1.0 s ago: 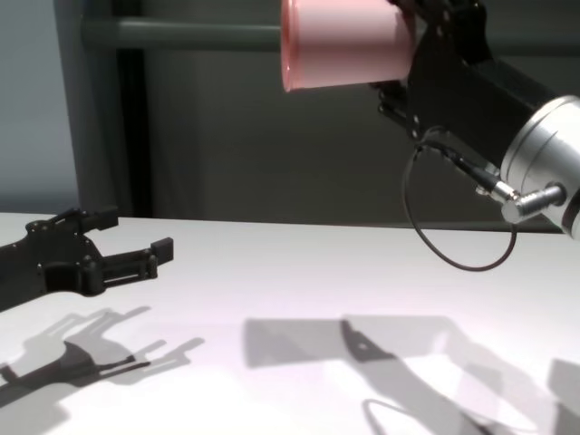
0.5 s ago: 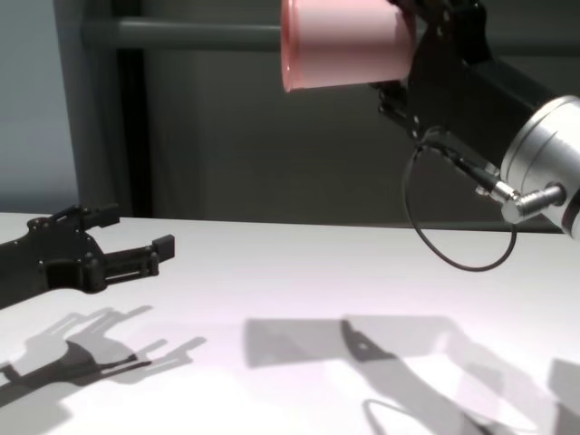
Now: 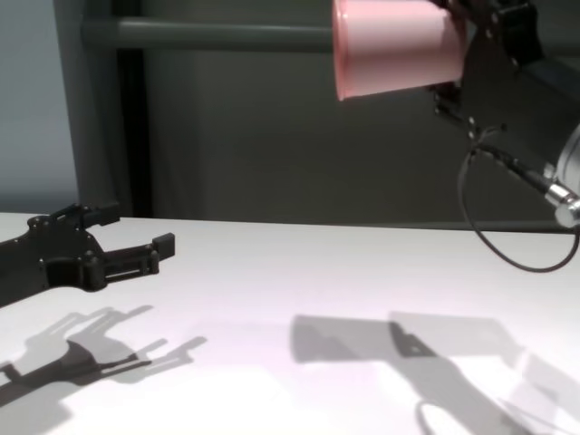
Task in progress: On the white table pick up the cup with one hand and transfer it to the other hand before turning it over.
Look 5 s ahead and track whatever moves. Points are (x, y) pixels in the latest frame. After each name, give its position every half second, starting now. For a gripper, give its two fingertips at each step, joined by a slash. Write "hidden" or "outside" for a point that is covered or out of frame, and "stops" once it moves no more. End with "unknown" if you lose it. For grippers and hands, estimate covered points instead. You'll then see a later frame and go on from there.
pink cup: (398, 45) (435, 29) (432, 29) (401, 49) (370, 108) (349, 166) (363, 223) (371, 259) (374, 279) (377, 299) (380, 312)
robot's right gripper: outside/(412, 40) outside/(465, 24) outside/(476, 5) outside/(433, 5) (334, 6)/(383, 46) (311, 74)/(363, 102) (315, 141)/(368, 157) (320, 187)/(372, 196) (321, 212)/(372, 219) (322, 233)/(373, 237) (324, 249)/(376, 253)

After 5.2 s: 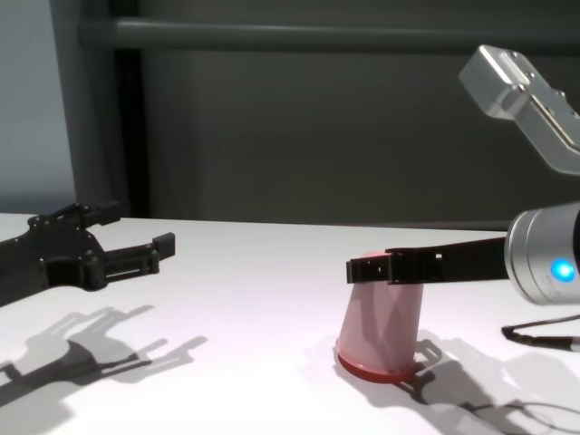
robot's right gripper: (325, 251)/(376, 256) (323, 252)/(378, 257) (318, 252)/(384, 257) (319, 236)/(389, 243) (327, 172)/(398, 183) (363, 120)/(433, 136) (439, 144)/(506, 162) (477, 194)/(541, 214) (481, 208)/(544, 230) (478, 204)/(542, 225) (477, 202)/(541, 224)

